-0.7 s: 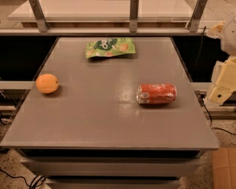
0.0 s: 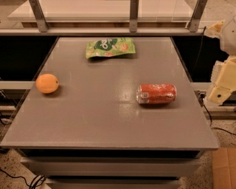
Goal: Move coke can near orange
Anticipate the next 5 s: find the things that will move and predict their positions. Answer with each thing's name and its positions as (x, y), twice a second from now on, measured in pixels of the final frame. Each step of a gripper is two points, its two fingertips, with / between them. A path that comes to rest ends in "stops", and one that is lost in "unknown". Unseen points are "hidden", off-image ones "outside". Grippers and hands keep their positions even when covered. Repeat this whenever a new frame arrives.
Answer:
red coke can: (156, 94) (156, 94) (156, 94) (156, 94) (156, 94) (156, 94) (156, 94) (154, 92) (150, 90) (143, 88) (126, 88)
robot gripper: (207, 104)/(205, 34) (193, 109)/(182, 41) (179, 117)/(161, 51) (170, 119)/(151, 60) (166, 117)/(145, 62) (166, 114)/(142, 62) (167, 112)/(140, 65) (159, 107)/(144, 78) (154, 102)/(143, 81) (148, 99)/(136, 79) (135, 98)/(119, 80)

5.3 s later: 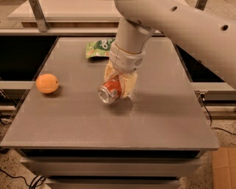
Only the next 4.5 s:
red coke can: (114, 88) (105, 86) (96, 84) (85, 81) (72, 78) (67, 75) (63, 72) (63, 71) (62, 70) (67, 72)
orange fruit: (47, 83) (47, 83) (47, 83) (47, 83) (47, 83) (47, 80) (46, 78) (46, 75) (45, 72) (41, 69)
robot gripper: (125, 97)/(107, 81) (116, 94)/(97, 79) (107, 92)/(88, 77) (96, 88)/(77, 75) (84, 84)/(62, 73) (79, 81)/(58, 70) (75, 78)/(54, 67) (74, 77)/(53, 66) (74, 76)/(53, 66) (82, 78)/(44, 60)

